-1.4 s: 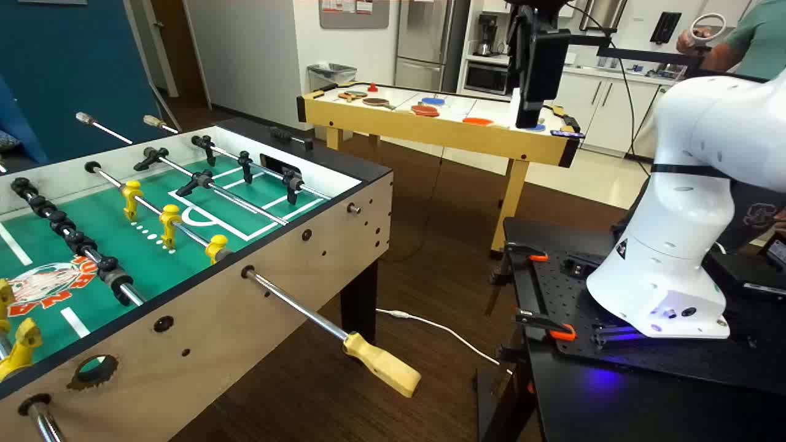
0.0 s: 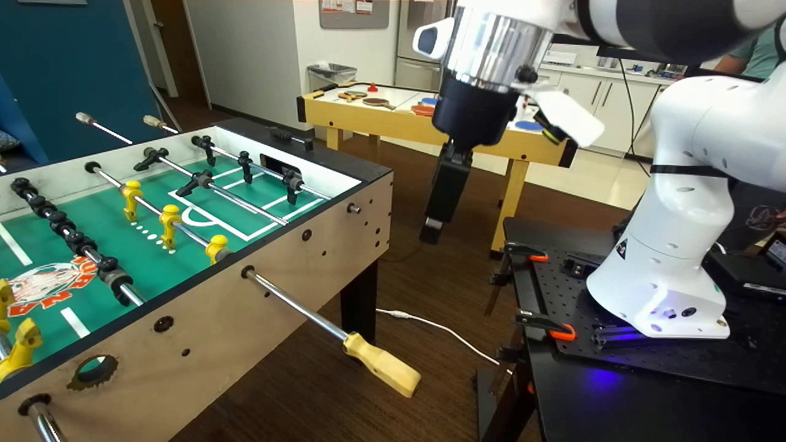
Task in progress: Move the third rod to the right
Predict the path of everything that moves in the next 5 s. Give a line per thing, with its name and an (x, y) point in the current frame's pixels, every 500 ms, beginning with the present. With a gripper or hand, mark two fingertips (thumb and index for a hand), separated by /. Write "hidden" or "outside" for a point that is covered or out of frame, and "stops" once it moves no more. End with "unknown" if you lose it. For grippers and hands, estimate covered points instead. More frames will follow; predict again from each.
foosball rod with yellow players and wooden handle: (253, 274) (253, 274) (253, 274) (253, 274) (253, 274) (253, 274) (252, 273) (247, 270) (234, 260) (217, 249) (202, 239)
hand on the left: outside outside outside outside outside outside outside (634, 87)/(626, 98) (616, 91)/(607, 102) (589, 95)/(579, 106) (574, 96)/(564, 106)
hand on the right: (776, 216)/(779, 230) (765, 213)/(768, 224) (764, 211)/(766, 221) (768, 209)/(768, 220) (770, 210)/(770, 221) (770, 210)/(770, 221) (770, 210)/(770, 221) (761, 207)/(763, 218) (744, 203)/(749, 212) (731, 198)/(737, 207) (728, 195)/(733, 204)
gripper: (434, 206)/(425, 240) (431, 256)/(419, 295) (430, 261)/(414, 298) (421, 296)/(396, 328) (417, 332)/(386, 364) (411, 349)/(379, 383) (400, 367)/(384, 384) (392, 362)/(379, 377) (371, 347)/(356, 361) (344, 328)/(329, 341) (317, 311)/(301, 322)

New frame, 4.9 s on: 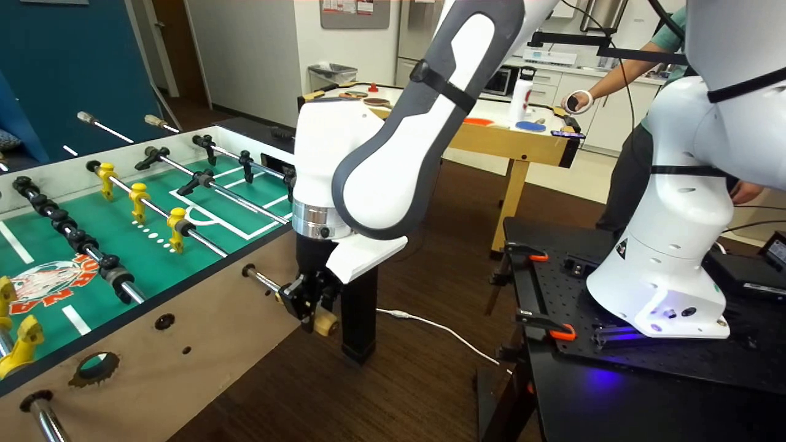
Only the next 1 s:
gripper: (324, 315)/(308, 326) (305, 303)/(289, 313) (302, 287)/(281, 299)

